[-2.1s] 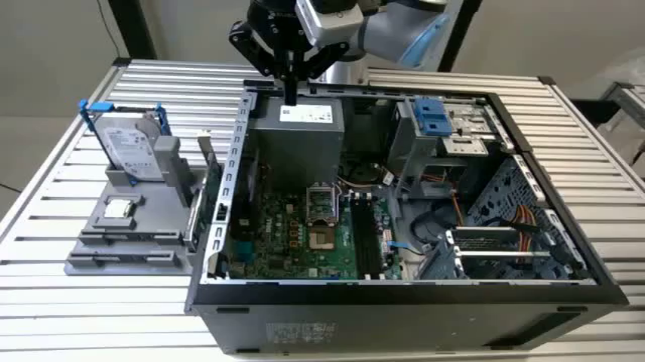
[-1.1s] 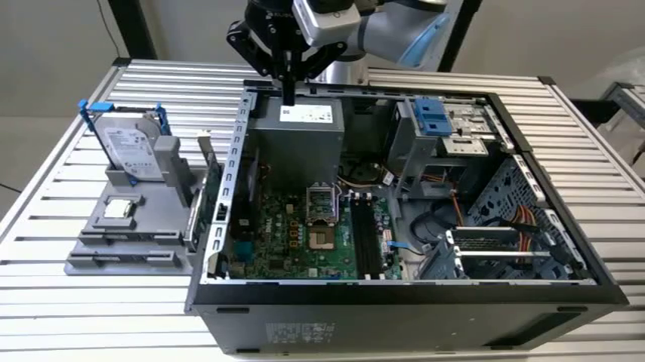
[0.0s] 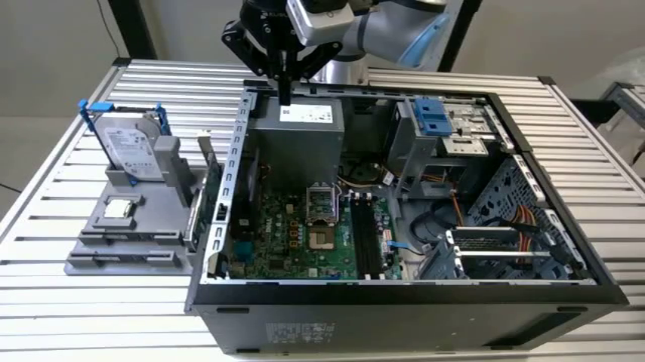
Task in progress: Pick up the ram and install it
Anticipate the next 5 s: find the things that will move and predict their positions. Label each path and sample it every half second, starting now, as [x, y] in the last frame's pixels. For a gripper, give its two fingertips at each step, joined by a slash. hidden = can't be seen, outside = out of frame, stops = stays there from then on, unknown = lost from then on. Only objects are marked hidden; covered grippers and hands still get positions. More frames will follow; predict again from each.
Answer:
gripper: [286, 101]/[286, 101] [284, 101]/[284, 101] [282, 101]/[282, 101] [280, 101]/[280, 101] [278, 101]/[278, 101] [275, 101]/[275, 101] [272, 101]/[272, 101] [269, 101]/[269, 101] [266, 101]/[266, 101] [262, 100]/[262, 100] [258, 100]/[258, 100]

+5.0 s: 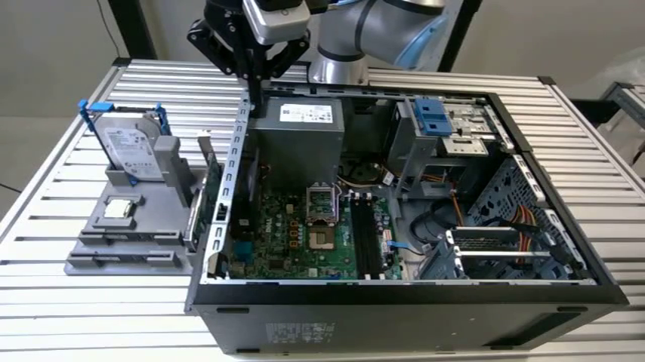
gripper: [258, 100]/[258, 100] [254, 100]/[254, 100] [251, 100]/[251, 100] [247, 100]/[247, 100] [243, 100]/[243, 100] [239, 100]/[239, 100] [235, 100]/[235, 100] [232, 99]/[232, 99] [228, 99]/[228, 99] [225, 99]/[225, 99] [223, 99]/[223, 99]

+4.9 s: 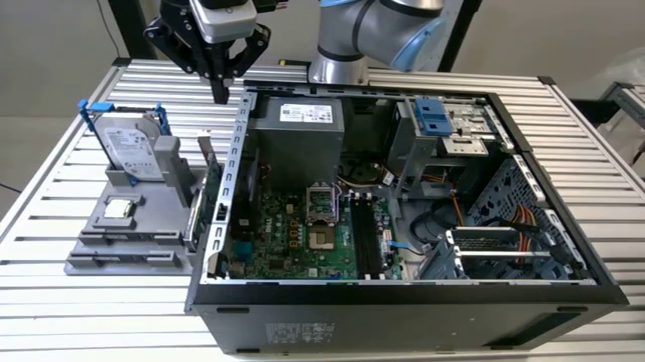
gripper: [223, 99]/[223, 99] [221, 99]/[221, 99] [219, 99]/[219, 99] [218, 99]/[218, 99] [217, 99]/[217, 99] [215, 99]/[215, 99] [213, 99]/[213, 99] [212, 99]/[212, 99] [210, 99]/[210, 99] stops

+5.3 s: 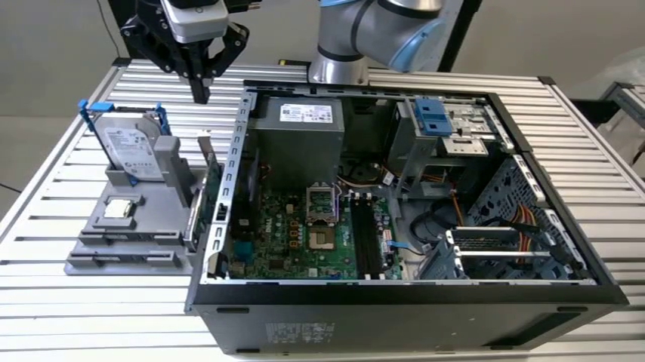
gripper: [204, 99]/[204, 99] [200, 99]/[200, 99] [195, 98]/[195, 98] [190, 98]/[190, 98] [185, 98]/[185, 98] [180, 98]/[180, 98] [175, 98]/[175, 98] [170, 98]/[170, 98] [165, 97]/[165, 97] [160, 97]/[160, 97] [157, 97]/[157, 97]

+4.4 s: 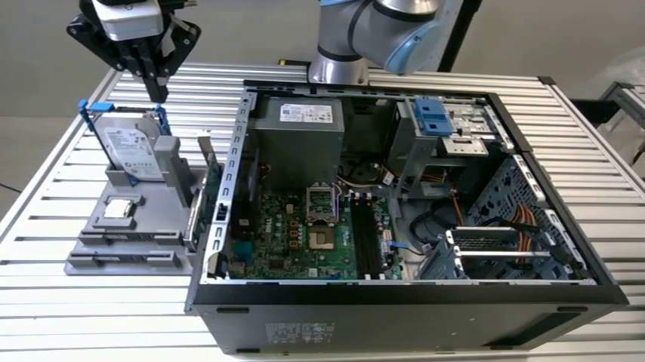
gripper: [161, 97]/[161, 97] [157, 97]/[157, 97] [153, 97]/[153, 97] [149, 97]/[149, 97] [144, 97]/[144, 97] [139, 97]/[139, 97] [135, 97]/[135, 97] [130, 97]/[130, 97] [126, 97]/[126, 97] [122, 97]/[122, 97] [117, 96]/[117, 96]

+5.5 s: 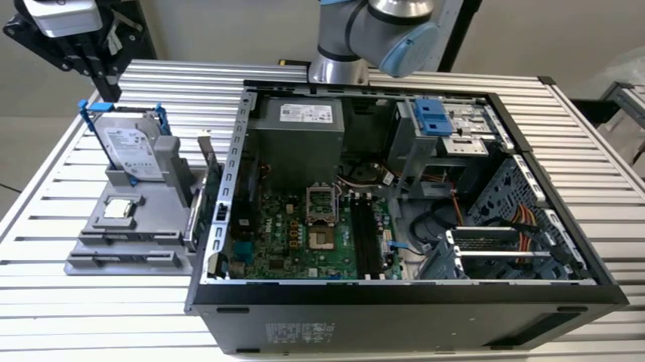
gripper: [113, 96]/[113, 96] [110, 96]/[110, 96] [107, 96]/[107, 96] [105, 96]/[105, 96] [105, 96]/[105, 96] [104, 97]/[104, 97] [103, 99]/[103, 99] [102, 101]/[102, 101] [101, 103]/[101, 103] [100, 105]/[100, 105] [98, 107]/[98, 107]

